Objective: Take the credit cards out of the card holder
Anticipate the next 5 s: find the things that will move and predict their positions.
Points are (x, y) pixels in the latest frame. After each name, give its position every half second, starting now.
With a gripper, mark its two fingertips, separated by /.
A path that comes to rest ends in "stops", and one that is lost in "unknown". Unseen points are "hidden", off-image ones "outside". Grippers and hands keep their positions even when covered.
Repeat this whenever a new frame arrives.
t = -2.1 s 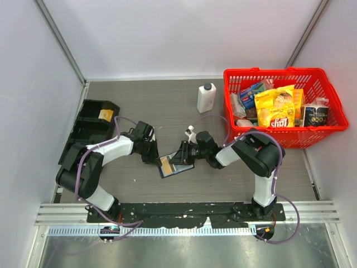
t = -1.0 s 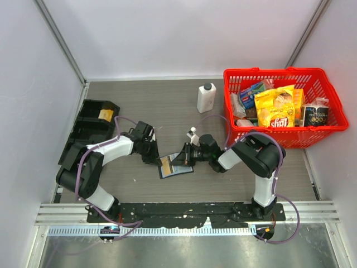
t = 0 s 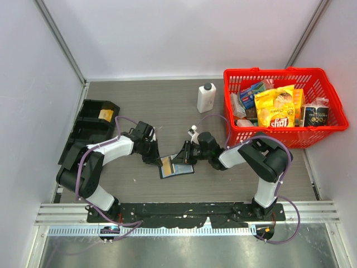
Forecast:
gold credit card: (168, 165) (168, 166) (170, 165) (177, 165) (188, 158) (191, 146) (191, 137) (191, 137) (181, 133) (161, 128) (131, 119)
robot's left gripper: (162, 165)/(162, 165) (162, 165)/(162, 165) (163, 165)/(163, 165) (162, 165)/(163, 165) (157, 160)/(167, 159) (171, 147)/(187, 159) (176, 139)/(191, 154) (187, 140)/(196, 150) (189, 142)/(189, 142) (161, 134)/(161, 134) (128, 122)/(128, 122)
robot's right gripper: (172, 161)/(173, 162) (171, 163)/(173, 163) (173, 162)/(173, 162) (180, 160)/(180, 160) (191, 154)/(191, 154) (193, 140)/(193, 140) (195, 134)/(195, 134) (194, 135)/(194, 135) (191, 132)/(197, 135) (185, 116)/(197, 116) (189, 127)/(201, 124)

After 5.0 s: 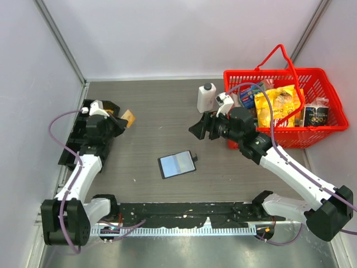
gold credit card: (128, 118) (108, 113) (107, 114) stops
robot's left gripper: (126, 121)/(126, 121) (107, 111)/(107, 111) (104, 108)/(104, 108) (101, 115)/(107, 105) (104, 107)/(116, 96) (154, 139)/(170, 137) (159, 158)/(173, 155) (162, 162)/(170, 160) (163, 164)/(167, 163) stops
robot's right gripper: (190, 129)/(201, 126) (191, 135)/(202, 131) (191, 140)/(203, 135) (192, 140)/(204, 135) (193, 142)/(206, 138) (184, 154)/(194, 151) (181, 162)/(192, 160) (184, 166)/(193, 164) (185, 166)/(191, 164) (182, 165)/(188, 163) (178, 163)/(185, 161)

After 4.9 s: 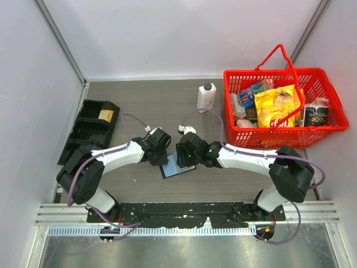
robot's right gripper: (178, 163)/(185, 161) (179, 163)/(191, 159) (179, 164)/(191, 161) (179, 165)/(191, 161) (179, 165)/(191, 162) (179, 165)/(189, 162) (177, 164)/(184, 161) (171, 165)/(176, 163) (175, 162)/(181, 160) (178, 162)/(183, 160) (176, 161)/(180, 161)

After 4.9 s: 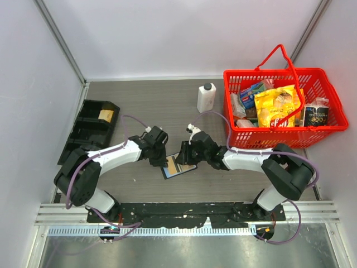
gold credit card: (173, 165) (173, 165) (173, 165) (172, 165) (173, 165) (176, 164) (184, 161) (189, 158) (188, 154) (187, 144) (184, 142)
robot's left gripper: (166, 165)/(167, 165) (165, 166)/(166, 166) (165, 166)/(165, 166) (165, 166)/(166, 166) (166, 166)/(166, 166) (166, 166)/(166, 166) (164, 166)/(165, 165) (154, 150)/(170, 152) (161, 140)/(174, 146) (167, 142)/(182, 154) (176, 144)/(189, 160)
robot's right gripper: (176, 161)/(181, 160) (177, 163)/(181, 163) (176, 164)/(179, 164) (177, 165)/(179, 166) (178, 165)/(178, 165) (182, 166)/(182, 166) (190, 163)/(191, 163) (194, 158)/(194, 158) (193, 157)/(193, 157) (192, 144)/(192, 144) (188, 145)/(188, 145)

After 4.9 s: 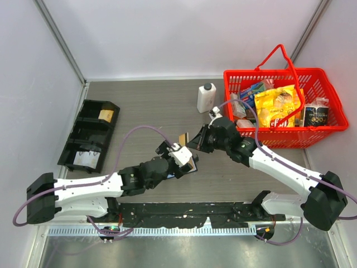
gold credit card: (184, 142) (184, 141) hidden hidden (132, 118) (111, 114) (107, 115) (106, 116) hidden (106, 116) (106, 116)
robot's left gripper: (174, 145)/(188, 160) (183, 148)/(188, 153) (183, 150)/(183, 150) (162, 138)/(162, 138) (135, 120)/(135, 120) (108, 117)/(108, 116) (105, 111)/(105, 111) (101, 116)/(107, 106) (102, 110)/(114, 100) (147, 139)/(161, 137) (166, 152)/(174, 151)
robot's right gripper: (188, 145)/(188, 145) (187, 145)/(188, 145) (187, 140)/(192, 143) (193, 128)/(208, 129) (197, 131)/(213, 128) (199, 135)/(217, 129) (201, 136)/(218, 129) (201, 135)/(218, 128) (197, 137)/(213, 130) (187, 150)/(198, 145) (181, 163)/(189, 161)

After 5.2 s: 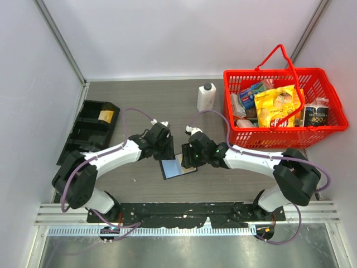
robot's left gripper: (168, 158)/(175, 158) (166, 165)/(172, 165) (164, 166)/(168, 167) (164, 166)/(168, 167) (164, 166)/(168, 166) (159, 158)/(165, 158) (145, 161)/(162, 160) (150, 162)/(167, 162) (155, 156)/(169, 155) (160, 157)/(168, 157) (164, 161)/(166, 161)

